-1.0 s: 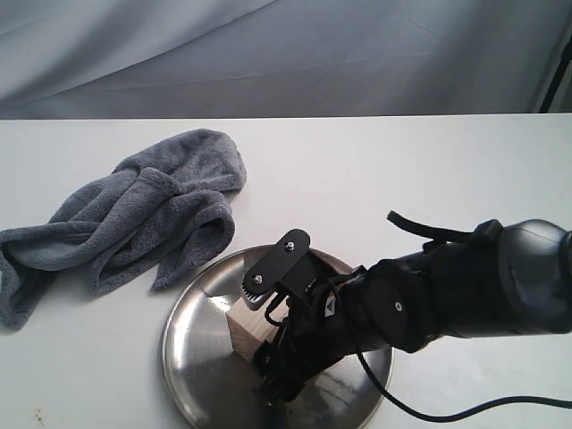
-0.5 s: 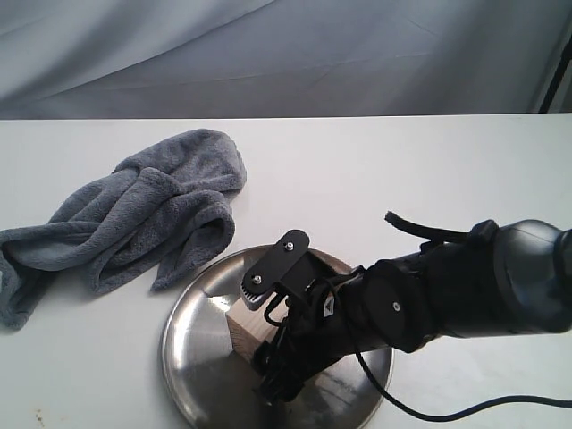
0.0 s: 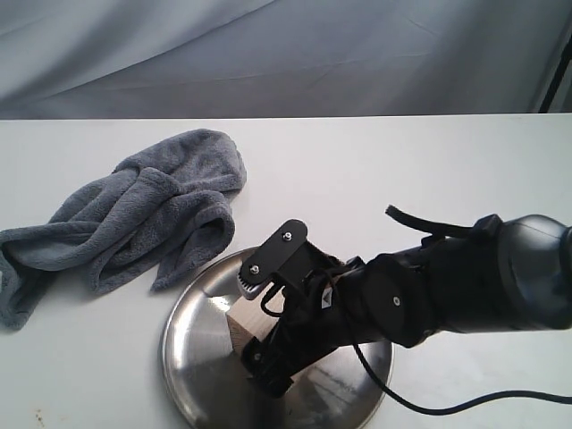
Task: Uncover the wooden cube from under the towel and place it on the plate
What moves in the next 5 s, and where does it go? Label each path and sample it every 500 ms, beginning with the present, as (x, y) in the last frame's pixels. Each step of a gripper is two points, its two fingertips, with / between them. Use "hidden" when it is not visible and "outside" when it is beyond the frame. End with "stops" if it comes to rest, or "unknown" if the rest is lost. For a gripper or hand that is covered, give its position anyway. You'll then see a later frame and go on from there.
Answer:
robot's right gripper: (249, 363)/(305, 299) (233, 319)/(297, 253) (199, 275)/(266, 211) (219, 226)/(262, 188) (196, 216)/(224, 200) (251, 195)/(263, 191) (373, 164)/(373, 164) (567, 214)/(567, 214) outside outside outside

